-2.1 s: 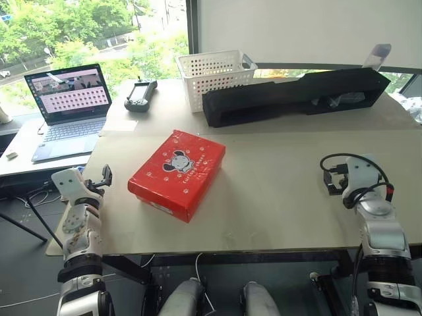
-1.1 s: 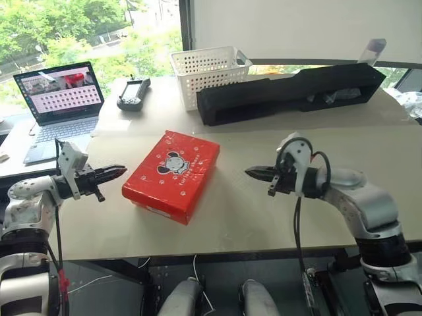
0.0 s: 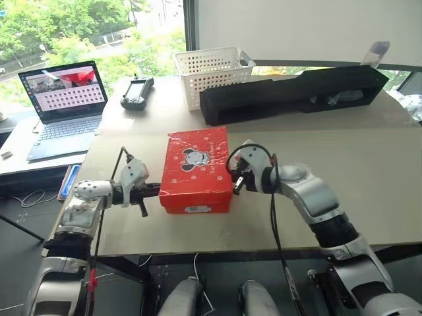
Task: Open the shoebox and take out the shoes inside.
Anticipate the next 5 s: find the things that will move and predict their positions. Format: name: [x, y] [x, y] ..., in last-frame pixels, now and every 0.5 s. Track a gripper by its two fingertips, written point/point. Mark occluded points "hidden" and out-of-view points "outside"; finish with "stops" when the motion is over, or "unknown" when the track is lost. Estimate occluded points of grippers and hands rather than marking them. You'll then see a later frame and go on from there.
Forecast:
red shoebox: [196, 171] [217, 169] [230, 167] [241, 167] [244, 170] [244, 170] [243, 169] [240, 165] [231, 160] [214, 170] [214, 170]
left gripper: [168, 187]/[168, 190] [188, 183]/[188, 186] [199, 181]/[199, 184] [209, 179]/[209, 183] [202, 181]/[202, 184] [177, 193]/[177, 196] [178, 195]/[179, 198] [184, 200]/[185, 203] [186, 202]/[187, 205] [185, 197]/[186, 199] [165, 167]/[165, 169]
right gripper: [226, 175]/[226, 172] [246, 174]/[247, 171] [259, 174]/[261, 171] [271, 175]/[272, 171] [274, 175]/[275, 172] [276, 171]/[277, 168] [273, 170]/[273, 167] [266, 161]/[266, 158] [248, 135]/[249, 131] [229, 116]/[230, 113] [243, 134]/[245, 131]

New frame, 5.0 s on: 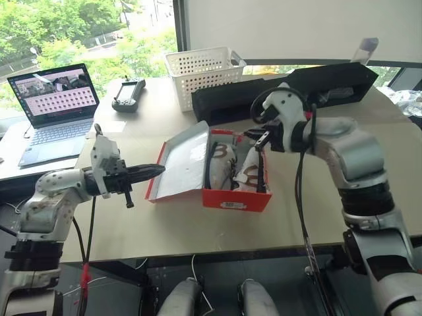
left gripper: [165, 167]/[165, 169] [175, 171]/[175, 173] [182, 169]/[182, 171] [183, 167]/[183, 170] stops
right gripper: [243, 134]/[245, 131] [238, 159]/[241, 151] [238, 176]/[242, 162] [236, 177]/[239, 165] [235, 179]/[238, 168] [240, 176]/[244, 166] [249, 162]/[252, 148] [239, 175]/[241, 161] [240, 172]/[241, 159] [251, 156]/[252, 142] [244, 167]/[245, 154]

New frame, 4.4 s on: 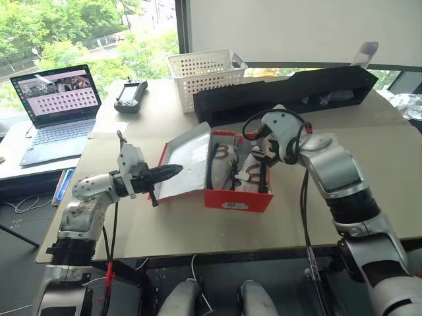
red shoebox: [214, 170] [214, 170] [214, 170] [217, 173] [220, 180] stops
white sneaker with dark laces: [251, 173] [251, 173] [251, 173] [255, 176] [256, 172] [277, 133] [307, 159] [328, 164] [326, 168] [320, 166] [327, 168]
right gripper: [252, 154]/[254, 140] [245, 165]/[246, 152] [238, 176]/[239, 164] [247, 174]/[247, 168] [252, 167]/[252, 162] [278, 119]/[280, 115] [312, 146]/[314, 142] [330, 156]/[333, 151] [344, 161]/[349, 151] [295, 107]/[297, 96] [229, 149]/[233, 144]

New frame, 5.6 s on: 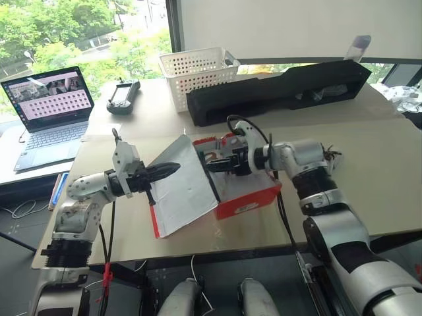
white sneaker with dark laces: [216, 174] [218, 166] [221, 154] [233, 132] [251, 109] [314, 99] [365, 119] [370, 159] [362, 187] [360, 186] [358, 185]
left gripper: [180, 164]/[180, 167] [180, 163]/[180, 166] [179, 163]/[179, 165] [182, 158]/[182, 161] [185, 151]/[187, 153] [196, 151]/[196, 154] [202, 155]/[203, 157] [203, 157]/[204, 160] [202, 158]/[203, 160] [202, 157]/[202, 160] [190, 150]/[191, 153]
right gripper: [206, 167]/[211, 161] [211, 157]/[214, 152] [217, 144]/[219, 141] [232, 121]/[234, 117] [251, 95]/[253, 91] [316, 86]/[319, 81] [368, 105]/[371, 100] [370, 145]/[373, 140] [352, 173]/[358, 168] [359, 157]/[371, 151] [324, 146]/[343, 138]

